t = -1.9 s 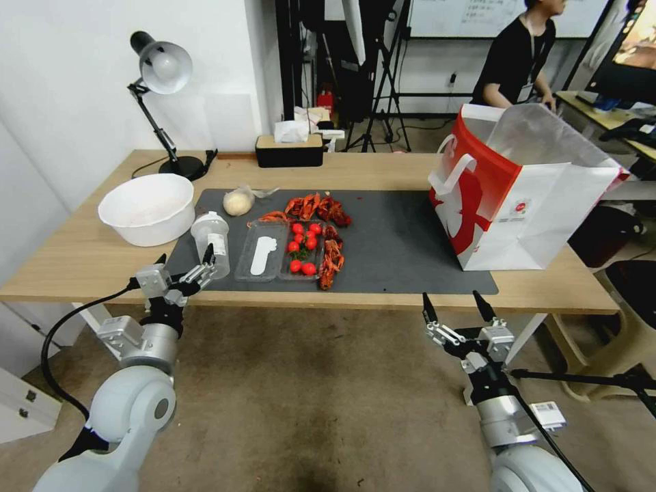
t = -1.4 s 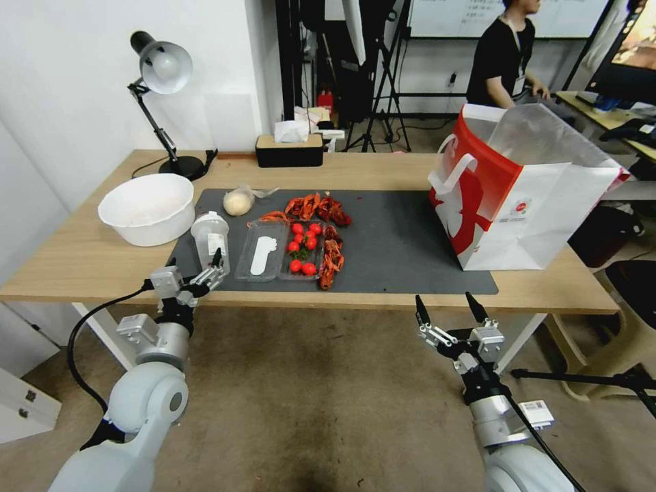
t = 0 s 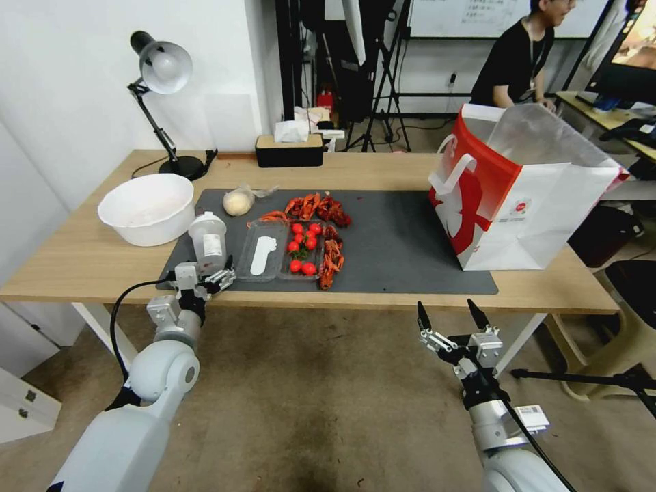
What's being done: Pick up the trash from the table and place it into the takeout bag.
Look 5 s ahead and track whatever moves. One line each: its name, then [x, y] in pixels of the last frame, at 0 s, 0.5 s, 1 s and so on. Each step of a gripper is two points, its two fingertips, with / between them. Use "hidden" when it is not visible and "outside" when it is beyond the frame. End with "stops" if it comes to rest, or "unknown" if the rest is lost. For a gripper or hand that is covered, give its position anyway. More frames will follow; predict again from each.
clear plastic cup with lid: [209, 243] [203, 243] [199, 224] [233, 167] [318, 119] [434, 90] [511, 84] [534, 90] hidden hidden hidden
robot's left gripper: [190, 262]/[231, 256] [193, 260]/[219, 256] [194, 239]/[215, 236] [232, 178]/[253, 179] [313, 133]/[334, 137] [422, 102]/[444, 110] [491, 96]/[513, 111] [507, 96]/[524, 118] [491, 90]/[522, 131] [414, 92]/[453, 121] [304, 147]/[344, 166]

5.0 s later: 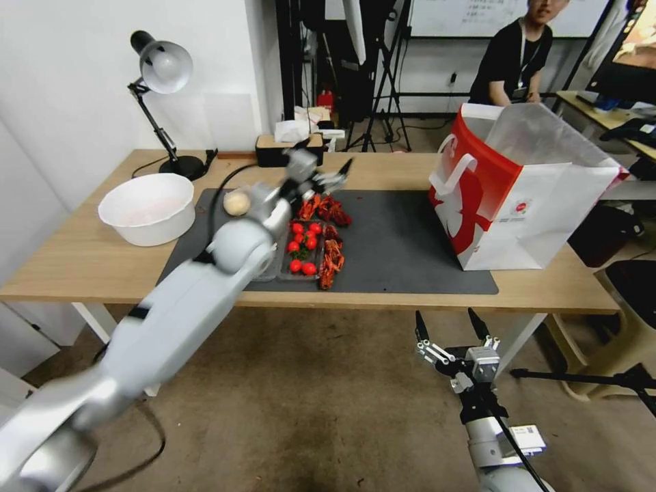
robot's left gripper: [304, 147]/[344, 166] [240, 217]/[283, 230] [219, 251]/[266, 260] [192, 282]/[240, 285] [188, 261]/[235, 263] [206, 194]/[250, 198] [217, 177]/[256, 182] [224, 185]/[260, 192] [220, 192]/[255, 197] [218, 200]/[253, 202] [225, 200]/[242, 200]

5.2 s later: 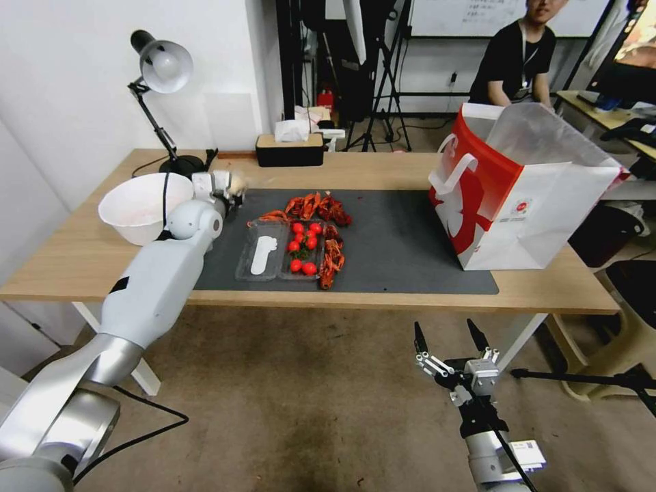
bun in plastic wrap: [236, 184] [302, 128] [396, 97] [492, 93] [520, 113] [526, 113] hidden hidden hidden hidden hidden
robot's left gripper: [234, 185]/[244, 185] [313, 129]/[317, 129] [392, 101]/[397, 102] [453, 91]/[458, 92] [502, 116]/[506, 118] [514, 119]/[522, 125] [500, 104]/[532, 128] [488, 92]/[533, 121] [412, 77]/[461, 97] [357, 92]/[406, 106] [241, 188]/[287, 201]
robot's right gripper: [469, 319]/[418, 322] [471, 315]/[418, 318] [473, 315]/[420, 317] [475, 317]/[422, 318] [484, 322]/[430, 321] [485, 322]/[432, 320] [484, 322]/[431, 321] [484, 323]/[431, 321] [485, 321]/[431, 320] [482, 321]/[428, 320] [479, 319]/[425, 320]

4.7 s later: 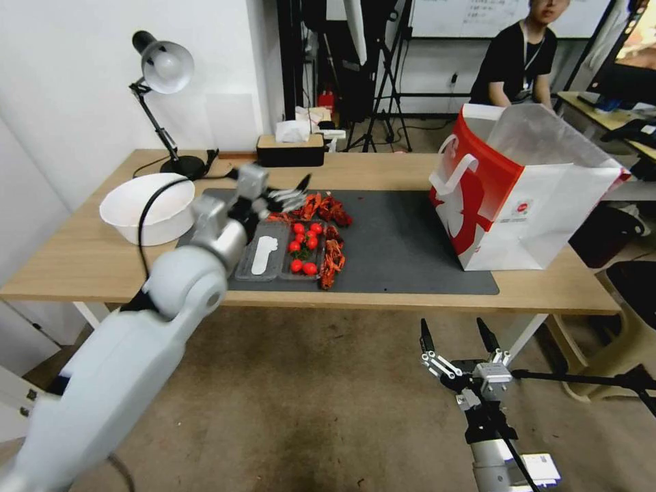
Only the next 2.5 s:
robot's left gripper: [316, 118]/[364, 132] [203, 232]/[252, 240] [179, 286]/[229, 289] [180, 304]/[229, 306] stops
robot's right gripper: [480, 319]/[426, 319] [477, 317]/[422, 320] [470, 314]/[417, 316] [459, 316]/[407, 321] stops

